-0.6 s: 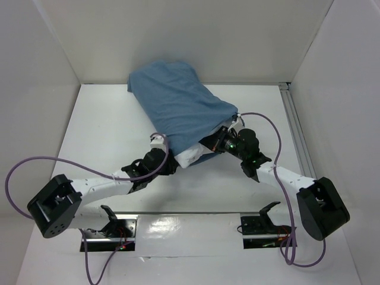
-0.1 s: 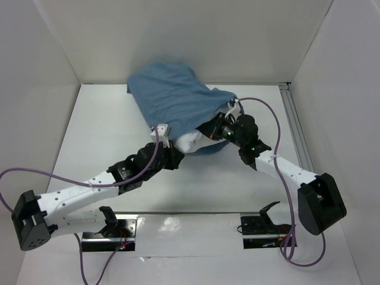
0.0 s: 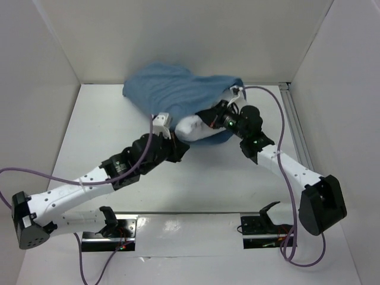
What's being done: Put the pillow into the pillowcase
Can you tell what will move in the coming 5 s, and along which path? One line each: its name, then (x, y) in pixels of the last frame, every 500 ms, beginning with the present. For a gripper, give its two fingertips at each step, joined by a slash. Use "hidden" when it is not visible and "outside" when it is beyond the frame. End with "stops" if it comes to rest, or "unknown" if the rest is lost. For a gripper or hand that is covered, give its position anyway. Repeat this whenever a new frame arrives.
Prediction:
blue pillowcase: (180, 98) (152, 107) (124, 117) (110, 119) (110, 118) (111, 118) (125, 112) (170, 91) (204, 75) (209, 77) (212, 64)
white pillow: (180, 102) (159, 110) (137, 118) (126, 120) (126, 119) (126, 119) (138, 113) (178, 90) (208, 75) (210, 81) (213, 67)
robot's left gripper: (189, 146)/(189, 146) (198, 133)/(198, 133) (187, 113)/(187, 113) (177, 89)/(177, 89) (176, 85)/(176, 85) (174, 84)/(174, 84) (170, 87)/(170, 87) (127, 44)/(127, 44) (108, 24)/(108, 24) outside (131, 10)/(131, 10)
robot's right gripper: (196, 113)/(196, 113) (183, 105)/(183, 105) (192, 129)/(203, 130) (228, 139)/(235, 143) (213, 134)/(218, 139) (198, 131)/(204, 133) (197, 134)/(197, 134) (225, 61)/(225, 61) (281, 5)/(281, 5) outside outside

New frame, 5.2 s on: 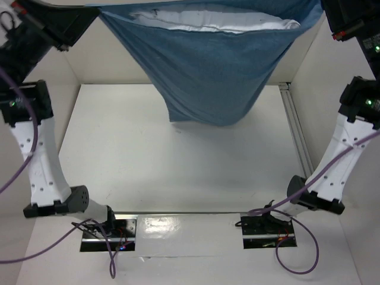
blue pillowcase: (210, 56) (200, 67) (190, 78) (174, 78) (153, 70) (163, 87) (208, 108) (174, 158) (184, 173) (187, 171) (191, 156)
white pillow: (211, 59) (201, 71) (191, 84) hidden hidden (166, 98) hidden hidden hidden hidden hidden
robot's left gripper: (96, 7)/(96, 7) (122, 12)/(122, 12) (96, 14)/(96, 14) (94, 1)/(94, 1) outside (66, 8)/(66, 8) (70, 35)/(78, 57) (142, 105)/(146, 96) (145, 140)/(160, 135) (155, 165)/(155, 165) (163, 118)/(163, 118)
robot's right gripper: outside (258, 17)/(258, 17) outside (256, 4)/(256, 4) outside (237, 19)/(237, 19) (267, 60)/(267, 60) (233, 107)/(239, 110) (228, 103)/(244, 108) (236, 128)/(255, 134) (228, 120)/(244, 125)

